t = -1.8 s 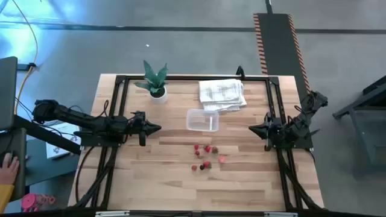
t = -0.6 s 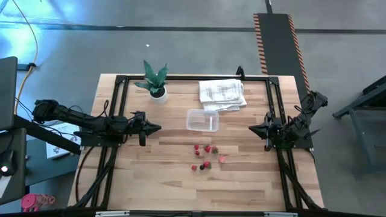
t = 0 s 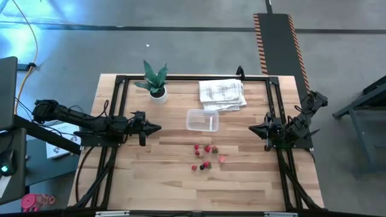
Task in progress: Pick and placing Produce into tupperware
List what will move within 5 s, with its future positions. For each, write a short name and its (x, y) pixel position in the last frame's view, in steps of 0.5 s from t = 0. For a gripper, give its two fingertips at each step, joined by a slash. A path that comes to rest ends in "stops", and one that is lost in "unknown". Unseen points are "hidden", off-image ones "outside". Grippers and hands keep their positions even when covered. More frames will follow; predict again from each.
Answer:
robot's left gripper: (161, 128)/(161, 128) (161, 128)/(161, 129) (161, 122)/(161, 122) (170, 126)/(170, 126) (186, 147)/(186, 149) (189, 151)/(189, 157) (190, 154)/(190, 159) (193, 153)/(193, 159) (193, 155)/(193, 156) (195, 156)/(195, 156) (208, 139)/(208, 139)
robot's right gripper: (249, 128)/(249, 128) (249, 128)/(249, 128) (252, 121)/(252, 121) (256, 113)/(256, 113) (260, 109)/(260, 109) stops

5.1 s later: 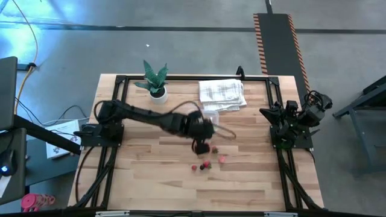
robot's left gripper: (206, 132)/(206, 132) (197, 119)/(197, 119) (199, 121)/(199, 121) (198, 123)/(198, 123) (197, 122)/(199, 125) (195, 121)/(198, 126) (184, 132)/(186, 138) (174, 123)/(175, 129) (160, 109)/(163, 115) stops
robot's right gripper: (260, 110)/(260, 110) (260, 110)/(260, 110) (260, 109)/(260, 109) (260, 109)/(260, 109) (260, 109)/(260, 109) (259, 112)/(259, 112) (252, 117)/(252, 117) (231, 138)/(234, 134) (222, 154)/(227, 150) (218, 163)/(223, 158) (219, 163)/(223, 159)

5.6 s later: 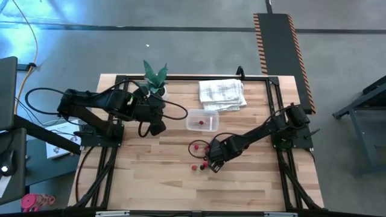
robot's right gripper: (217, 161)/(221, 157) (219, 160)/(219, 160) (217, 143)/(217, 143) (209, 117)/(209, 117) (209, 123)/(209, 123) (209, 126)/(210, 125) (208, 130)/(211, 127) (218, 152)/(222, 150) (213, 156)/(217, 154) (213, 156)/(217, 153) (214, 156)/(214, 156)

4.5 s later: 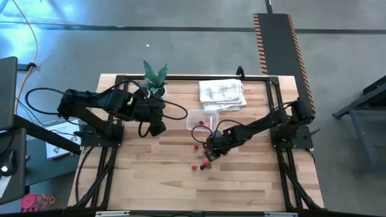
robot's left gripper: (159, 108)/(162, 114) (159, 108)/(162, 114) (159, 108)/(163, 114) (160, 108)/(163, 114) (160, 108)/(163, 114) (160, 108)/(164, 114) (173, 115)/(176, 122) (191, 139)/(193, 145) (195, 146)/(197, 151) stops
robot's right gripper: (213, 156)/(217, 153) (214, 156)/(214, 156) (208, 139)/(208, 139) (213, 123)/(213, 123) (211, 125)/(211, 125) (209, 127)/(211, 125) (211, 125)/(214, 122) (219, 124)/(222, 121) (224, 126)/(226, 123) (245, 116)/(247, 113) (246, 115)/(249, 112)

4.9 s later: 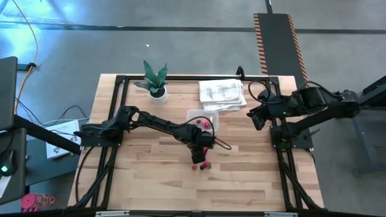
robot's left gripper: (197, 145)/(198, 150) (198, 145)/(199, 147) (199, 146)/(199, 148) (200, 142)/(202, 148) (200, 140)/(202, 147) (201, 140)/(203, 147) (199, 139)/(200, 146) (199, 140)/(201, 146) (200, 142)/(201, 145) (203, 133)/(204, 136) (200, 116)/(201, 119)

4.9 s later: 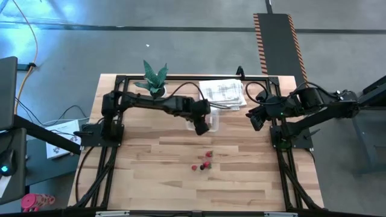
robot's left gripper: (201, 118)/(203, 120) (197, 120)/(199, 123) (197, 118)/(200, 124) (193, 123)/(197, 131) (182, 131)/(185, 140) (162, 126)/(165, 136) (152, 120)/(157, 130) (152, 118)/(157, 128) stops
robot's right gripper: (246, 115)/(248, 112) (246, 115)/(248, 112) (246, 115)/(248, 113) (241, 122)/(243, 119) (224, 145)/(226, 141) (217, 147)/(220, 144) (216, 147)/(219, 144) (212, 153)/(214, 150) (212, 152)/(215, 150) (214, 155)/(216, 152) (215, 151)/(217, 148)

